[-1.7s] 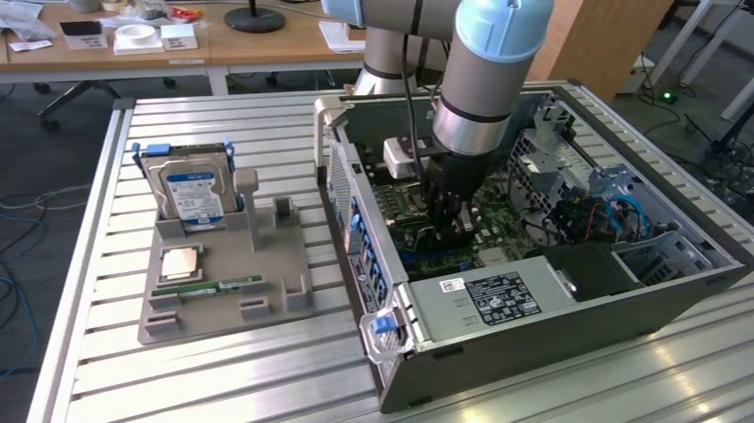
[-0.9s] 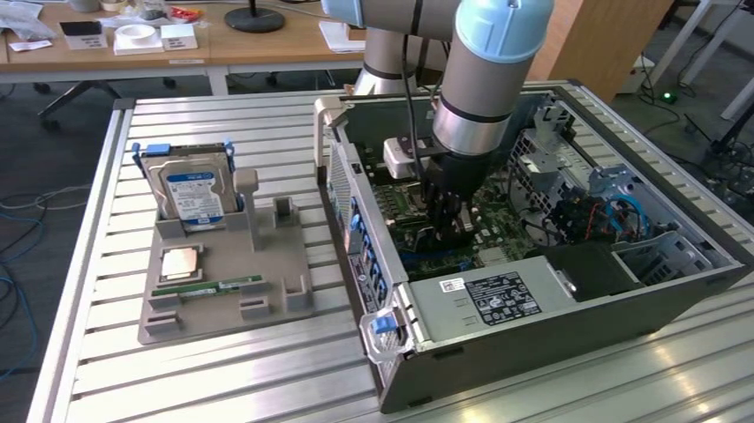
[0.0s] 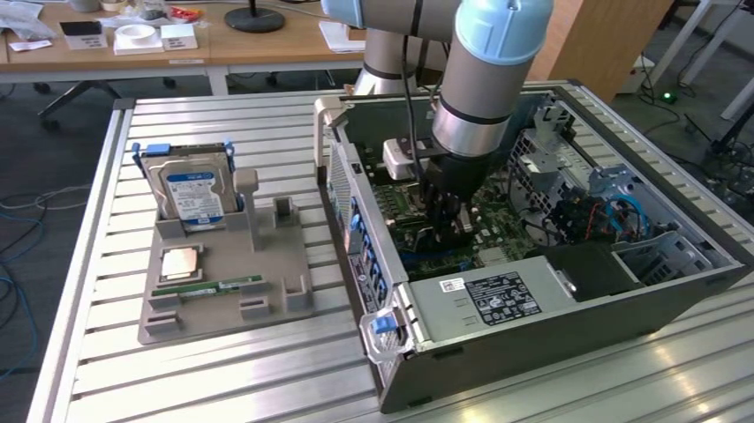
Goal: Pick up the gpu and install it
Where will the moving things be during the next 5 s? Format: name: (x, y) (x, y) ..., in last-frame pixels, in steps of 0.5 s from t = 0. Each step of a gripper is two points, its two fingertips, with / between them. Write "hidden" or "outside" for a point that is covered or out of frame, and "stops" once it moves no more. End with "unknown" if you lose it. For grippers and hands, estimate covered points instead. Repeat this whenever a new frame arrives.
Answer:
gripper: (430, 236)/(435, 246) (428, 231)/(438, 251) (428, 229)/(438, 252) (429, 225)/(440, 248) (431, 219)/(442, 241) (433, 211)/(445, 233) (436, 202)/(448, 225) (438, 194)/(451, 216) (441, 185)/(453, 208) stops

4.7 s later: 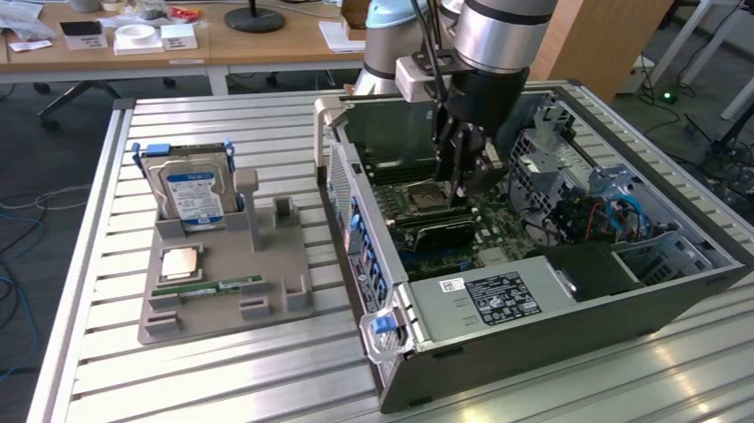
gripper: (442, 182)/(454, 205) (442, 181)/(455, 204) (442, 180)/(455, 203) (442, 180)/(455, 203) (442, 180)/(455, 203) (443, 183)/(453, 201) (447, 190)/(450, 195) stops

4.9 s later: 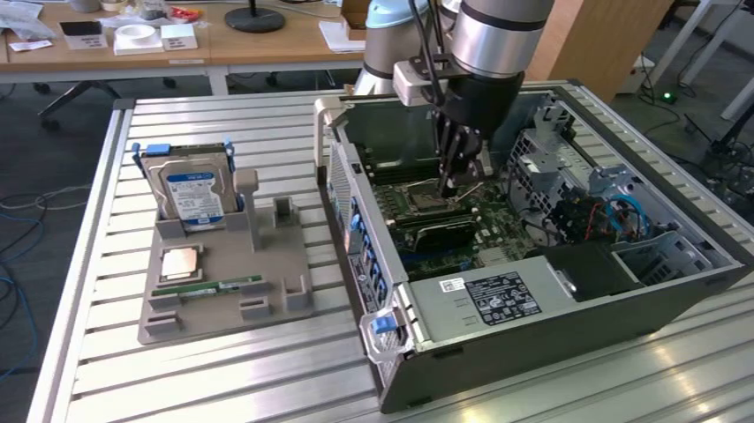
gripper: (445, 195)/(446, 195) (444, 199)/(444, 200) (442, 204)/(442, 204) (441, 205)/(441, 205) (441, 205)/(441, 205) (441, 205)/(441, 206) (441, 206)/(441, 206) stops

